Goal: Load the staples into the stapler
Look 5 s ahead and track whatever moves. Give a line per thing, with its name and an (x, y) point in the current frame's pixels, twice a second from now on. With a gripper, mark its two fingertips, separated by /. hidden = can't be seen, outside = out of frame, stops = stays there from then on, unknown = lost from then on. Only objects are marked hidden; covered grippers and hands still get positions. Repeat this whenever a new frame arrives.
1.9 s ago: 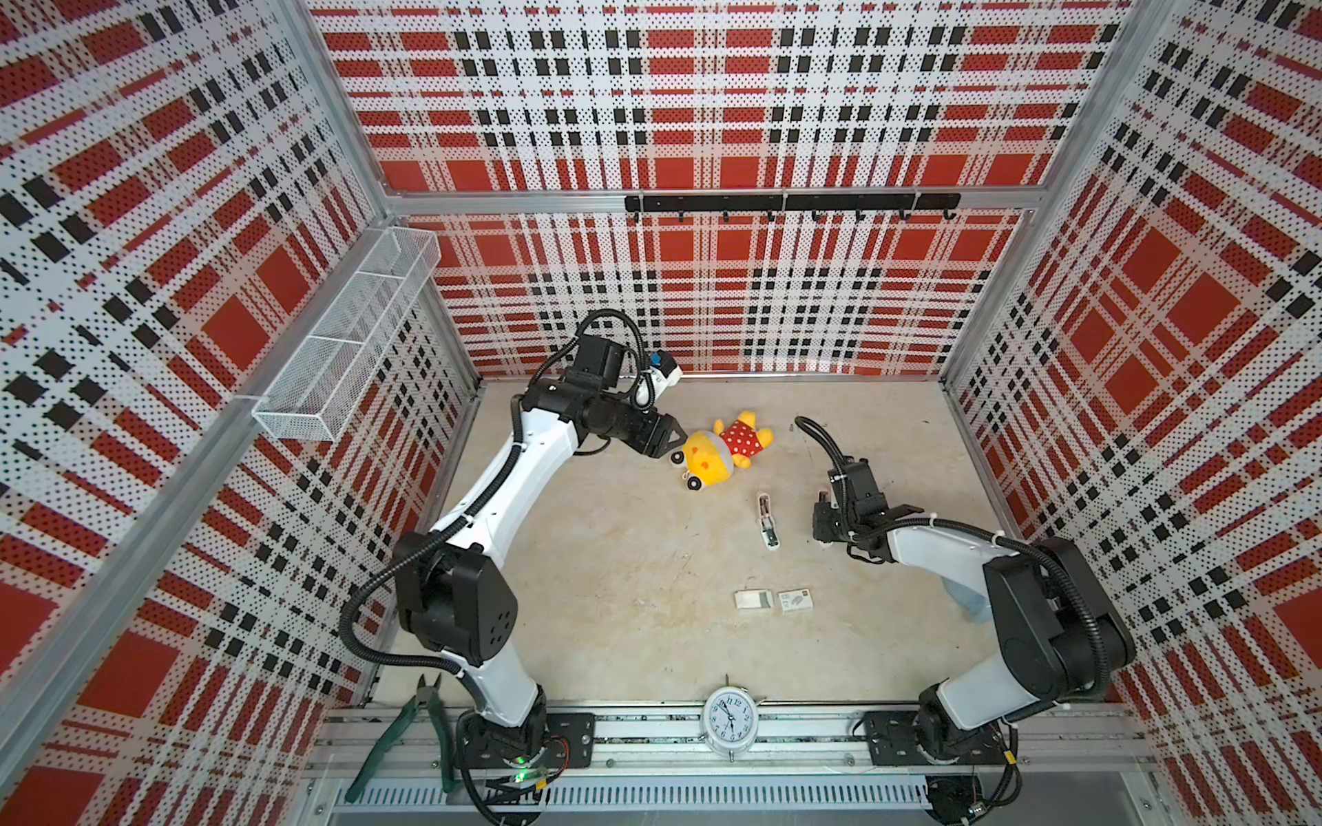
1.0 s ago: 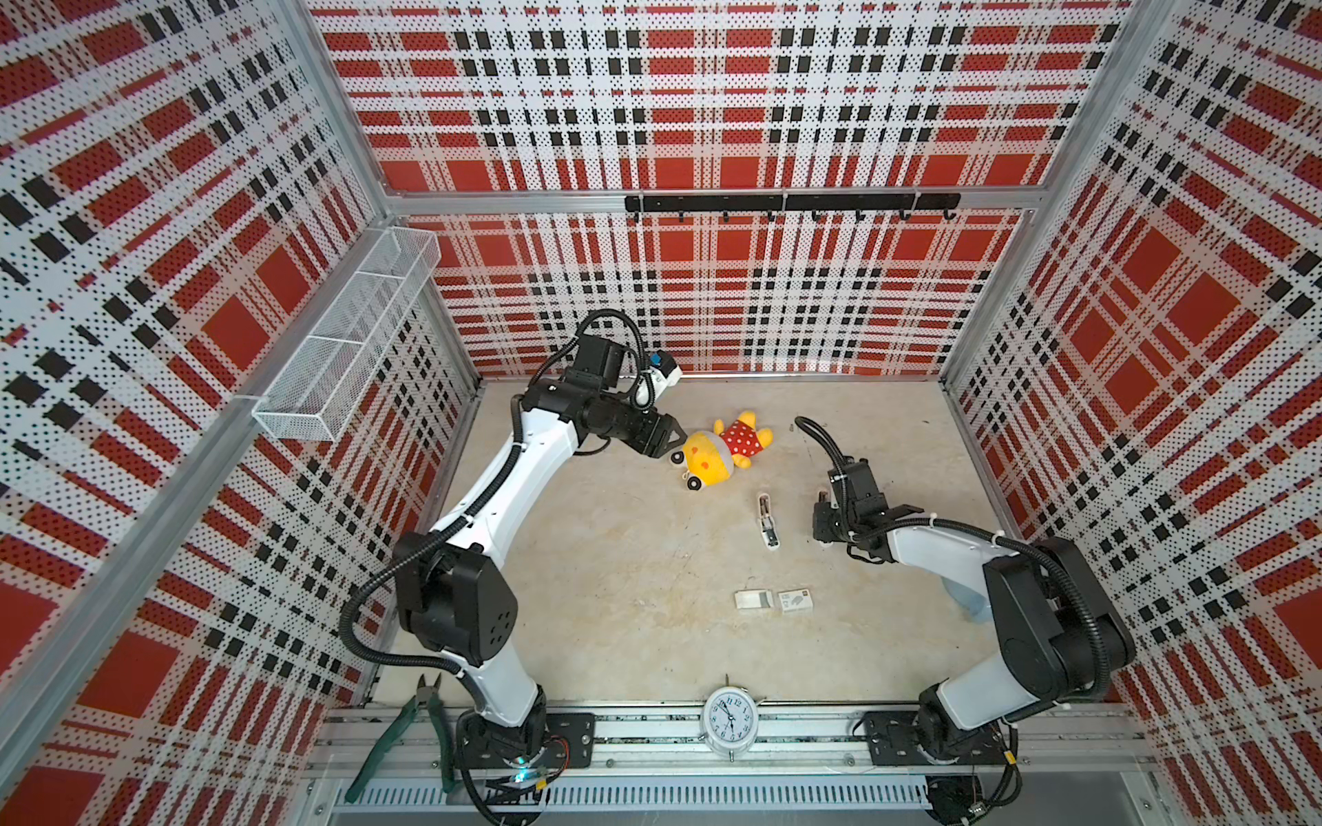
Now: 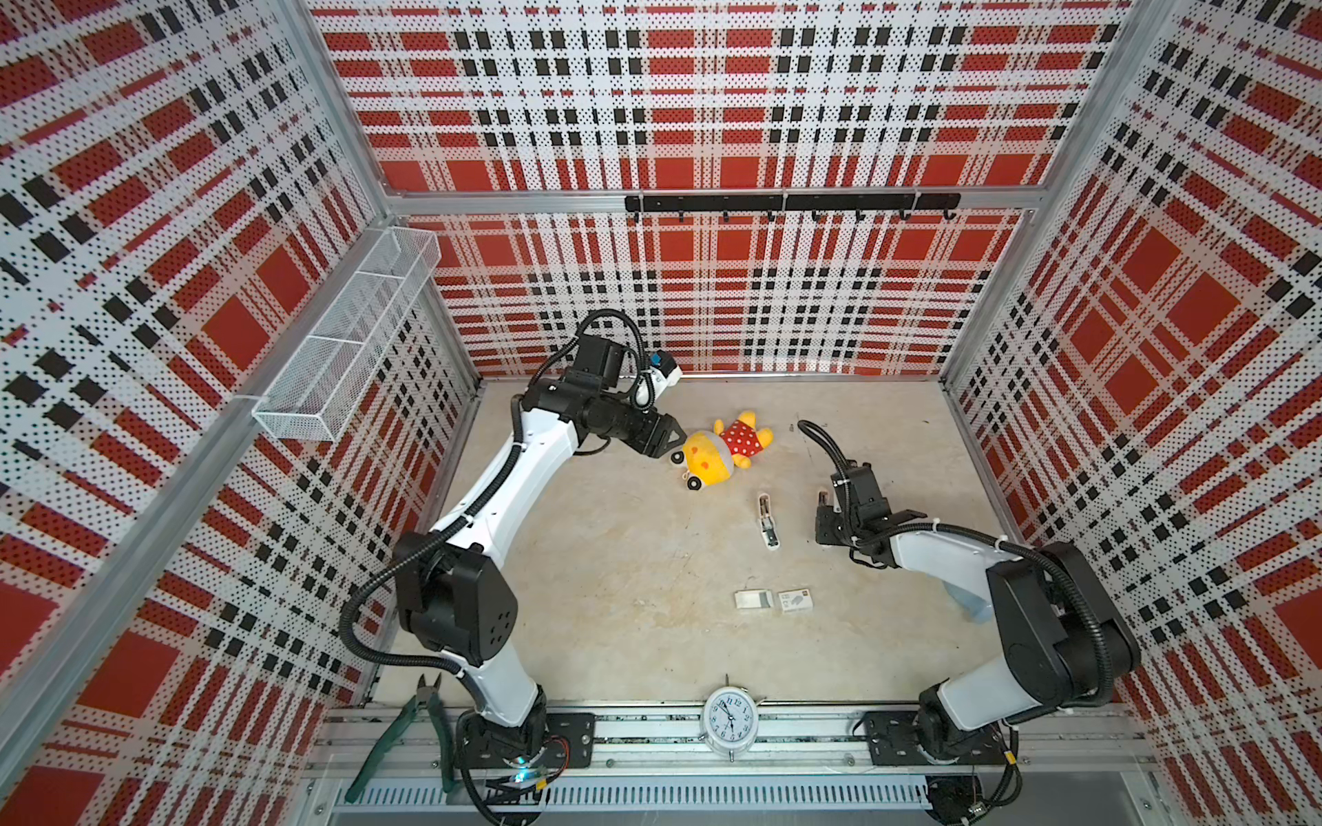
robot's right gripper: (822, 521)/(835, 522) (818, 507)/(828, 508) (812, 512)/(824, 512) (811, 515)/(823, 515) (811, 515)/(822, 515) (811, 517)/(822, 517) (812, 521)/(823, 521) (812, 524)/(823, 524) (816, 510)/(826, 509) (757, 558)/(764, 556) (744, 597)/(751, 595)

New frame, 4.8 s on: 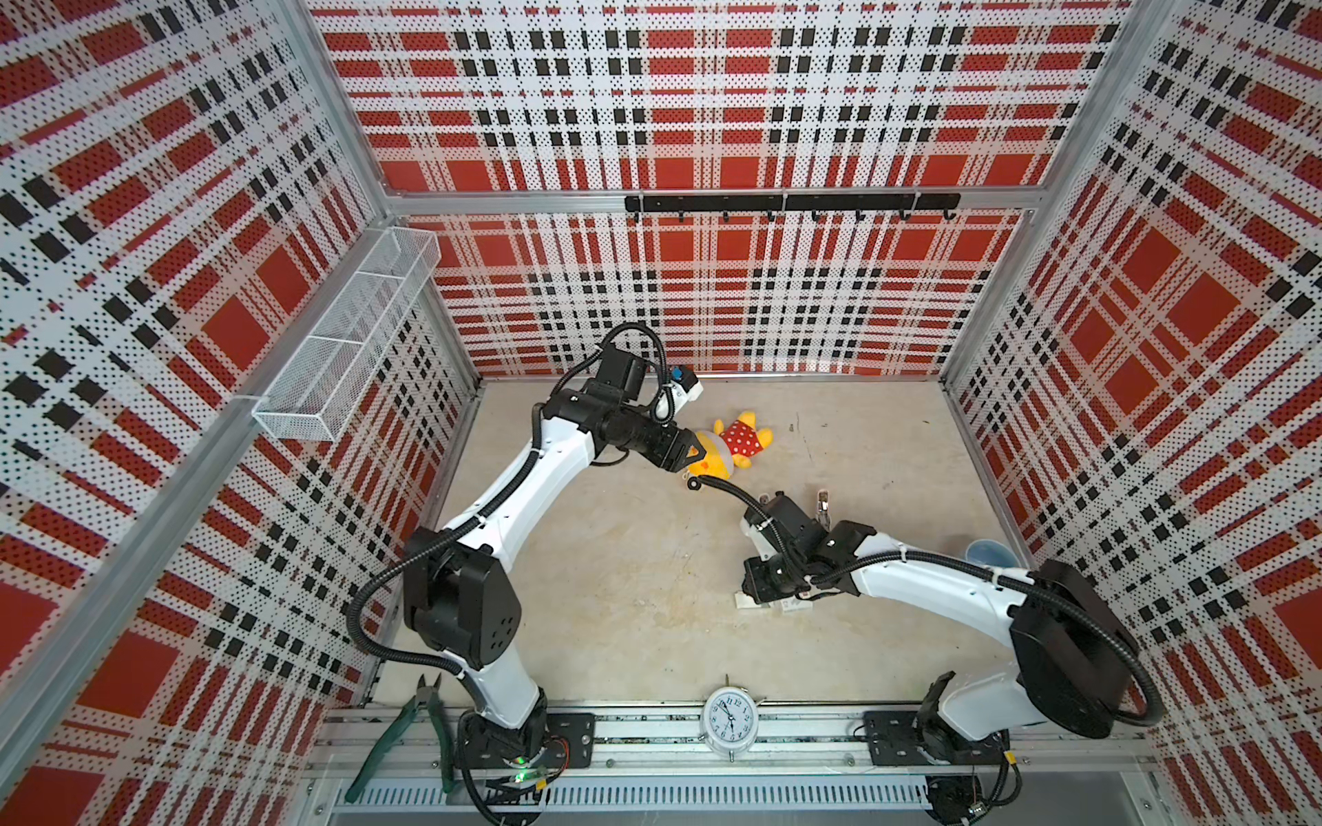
robot's right gripper: (744, 589)/(751, 588) (750, 599)/(758, 598) (752, 601)/(759, 599) (760, 603)/(769, 601) (762, 599)/(772, 597) (765, 599)/(777, 596) (768, 599)/(779, 596) (767, 599)/(776, 597) (765, 599)/(776, 596) (760, 594)/(769, 592) (759, 591)/(764, 590)

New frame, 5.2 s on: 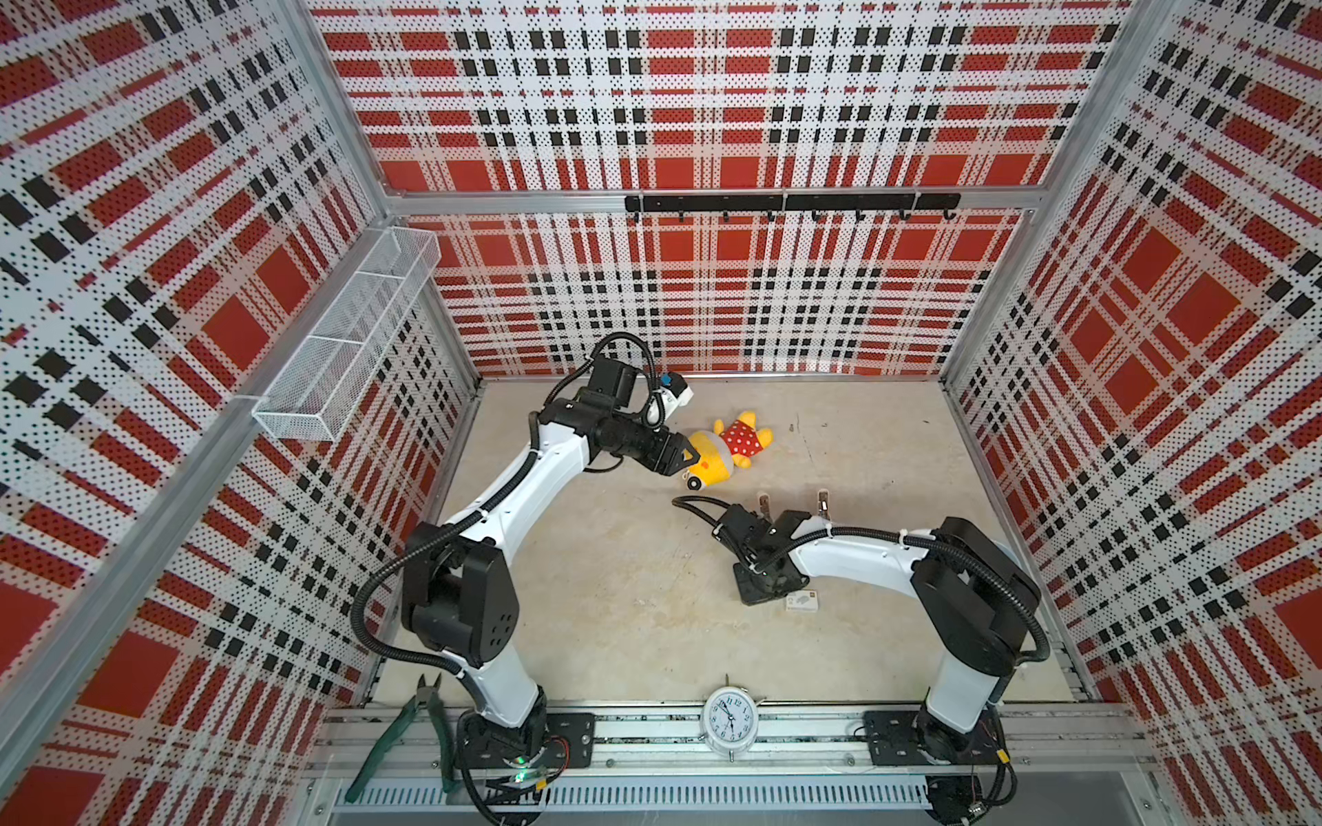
robot's left gripper: (676, 445)/(696, 458) (675, 445)/(696, 458) (656, 425)/(678, 435) (655, 423)/(677, 433) stops
robot's right gripper: (759, 591)/(764, 590) (757, 583)/(762, 582) (758, 572)/(763, 571) (764, 532)/(769, 531) (760, 508)/(765, 508) (763, 512)/(767, 511) (767, 522)/(771, 521) stops

